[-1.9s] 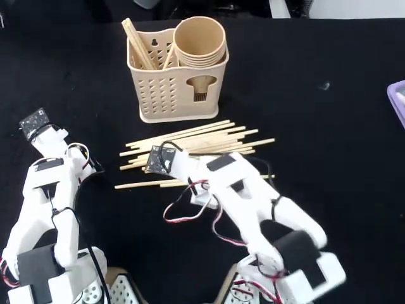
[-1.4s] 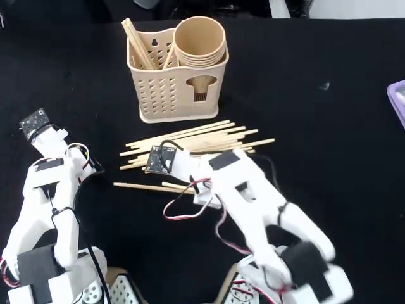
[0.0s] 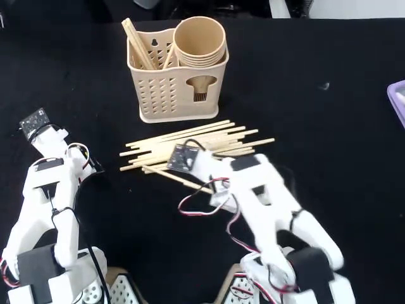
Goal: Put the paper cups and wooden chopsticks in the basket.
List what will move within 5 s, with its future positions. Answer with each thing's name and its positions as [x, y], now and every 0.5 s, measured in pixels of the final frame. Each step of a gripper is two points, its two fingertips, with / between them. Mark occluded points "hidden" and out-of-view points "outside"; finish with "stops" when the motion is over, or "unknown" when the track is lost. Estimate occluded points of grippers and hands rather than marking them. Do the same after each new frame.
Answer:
wooden chopstick: [200, 188] [198, 179] [195, 170] [194, 140] [190, 41] [154, 27] [145, 35] [144, 42] [146, 59] stops
wooden chopstick: [237, 204] hidden hidden hidden [197, 75] [158, 45] [150, 49] [150, 53] [155, 59] stops
wooden chopstick: [181, 156] [181, 156] [181, 156] [181, 156] [181, 156] [181, 156] [181, 156] [181, 156] [181, 156] [181, 156] [179, 167]
wooden chopstick: [200, 161] [200, 161] [200, 161] [200, 161] [200, 161] [200, 161] [200, 161] [200, 161] [200, 161] [200, 161] [200, 171]
wooden chopstick: [216, 153] [216, 153] [216, 153] [216, 153] [216, 153] [216, 153] [216, 153] [216, 153] [216, 153] [216, 153] [219, 162]
right gripper: [213, 196]/[216, 191] [213, 190]/[217, 184] [214, 183]/[218, 177] [210, 156]/[217, 150] [186, 59]/[199, 53] [140, 8]/[156, 2] [130, 11]/[143, 7] [138, 39]/[155, 32] [161, 75]/[184, 63] [187, 164]/[195, 148] [189, 174]/[194, 161]

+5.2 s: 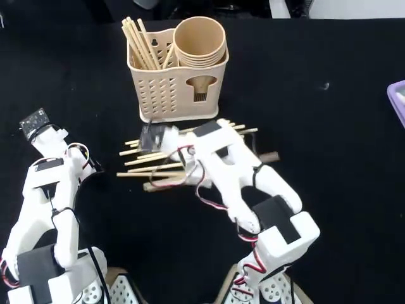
wooden chopstick: [177, 174] [181, 191] [178, 178] [162, 120] [155, 89] [151, 63] [147, 38] [147, 49] [146, 60] [145, 68] [145, 68]
wooden chopstick: [200, 177] [204, 187] stops
wooden chopstick: [221, 168] [226, 181] stops
right gripper: [189, 180]/[193, 167] [197, 195]/[199, 189] [198, 186]/[201, 179] [176, 134]/[182, 129] [161, 94]/[168, 88] [146, 55]/[155, 50] [132, 17]/[143, 13] [149, 71]/[160, 63] [167, 124]/[177, 114] [182, 174]/[192, 160] [196, 193]/[201, 179]

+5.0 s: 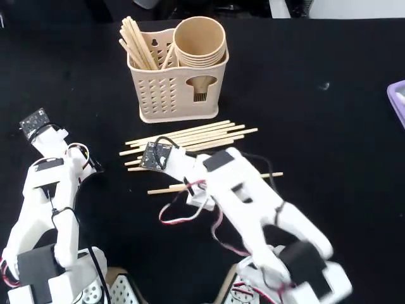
wooden chopstick: [204, 187] [204, 187] [186, 133] [169, 79] [149, 31] [147, 33] [146, 59] [146, 65] stops
wooden chopstick: [226, 181] [226, 181] [206, 140] [186, 100] [158, 49] [152, 44] [148, 59] [147, 63] stops
left gripper: [100, 172]/[104, 170] [100, 172]/[104, 170] [100, 172]/[104, 170] [100, 172]/[104, 170] [100, 172]/[104, 170] [100, 172]/[104, 170] [100, 172]/[104, 170] [100, 168]/[104, 166] [103, 127]/[108, 125] [116, 124]/[123, 122] [128, 136]/[137, 135]
right gripper: [196, 193]/[201, 179] [196, 191]/[198, 181] [180, 138]/[186, 129] [164, 86]/[174, 77] [135, 15]/[150, 13] [135, 14]/[149, 9] [155, 26]/[182, 15] [246, 111]/[264, 108] [262, 163]/[272, 162] stops

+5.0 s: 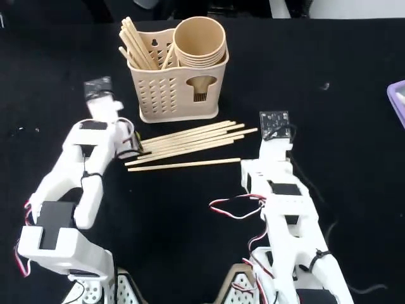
wooden chopstick: [184, 165] [184, 167] [184, 167] [184, 167] [184, 167] [185, 167] [185, 167] [182, 169] [167, 172] [152, 129] [152, 94]
wooden chopstick: [179, 153] [180, 160] [180, 160] [180, 160] [180, 160] [180, 160] [180, 160] [178, 166] [165, 170] [150, 126] [150, 90]
wooden chopstick: [173, 144] [172, 153] stops
left gripper: [128, 136]/[137, 135] [128, 152]/[139, 153] [145, 139]/[159, 145] [175, 146]/[191, 158] [174, 154]/[187, 165] [173, 157]/[186, 171] [173, 158]/[186, 171] [174, 165]/[181, 173] [161, 169]/[167, 175] [143, 130]/[149, 135] [144, 89]/[150, 92]
right gripper: [263, 166]/[273, 165] [263, 166]/[273, 165] [286, 169]/[296, 170] stops

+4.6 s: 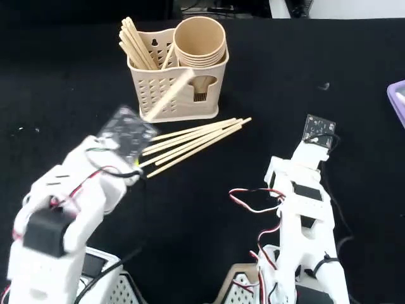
wooden chopstick: [149, 118] [153, 88] [156, 57] [163, 50] [177, 71] stops
wooden chopstick: [147, 115] [151, 84] [154, 52] [162, 35] [174, 41] stops
wooden chopstick: [203, 141] [203, 141] [203, 141] [203, 141] [203, 141] [203, 141] [203, 141] [203, 141] [203, 141] [199, 142] [188, 159]
left gripper: [139, 120]/[145, 125] [145, 81]/[152, 84] [150, 42]/[159, 43] [148, 16]/[161, 17] [130, 26]/[145, 25] [126, 89]/[145, 91] [146, 158]/[163, 167] [150, 158]/[166, 168] [154, 158]/[166, 169] [154, 161]/[161, 169] [147, 176]/[151, 182]

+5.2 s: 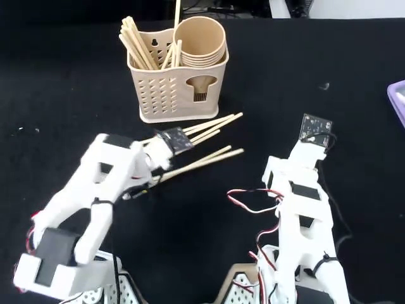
wooden chopstick: [191, 167] [190, 177] [190, 177] [190, 177] [190, 177] [187, 175] [178, 170] [170, 165] [163, 173] [159, 179] [157, 184]
wooden chopstick: [182, 170] [181, 170] [181, 170] [181, 170] [182, 169] [178, 169] [169, 168] [161, 167] [154, 171] [153, 174] [154, 177]
left gripper: [142, 185]/[146, 191] [139, 186]/[145, 195] [158, 174]/[172, 188] [162, 176]/[177, 197] [163, 175]/[179, 196] [161, 173]/[177, 193] [157, 169]/[171, 187] [153, 165]/[165, 181] [147, 172]/[154, 182] [151, 173]/[159, 184] [157, 174]/[167, 187]

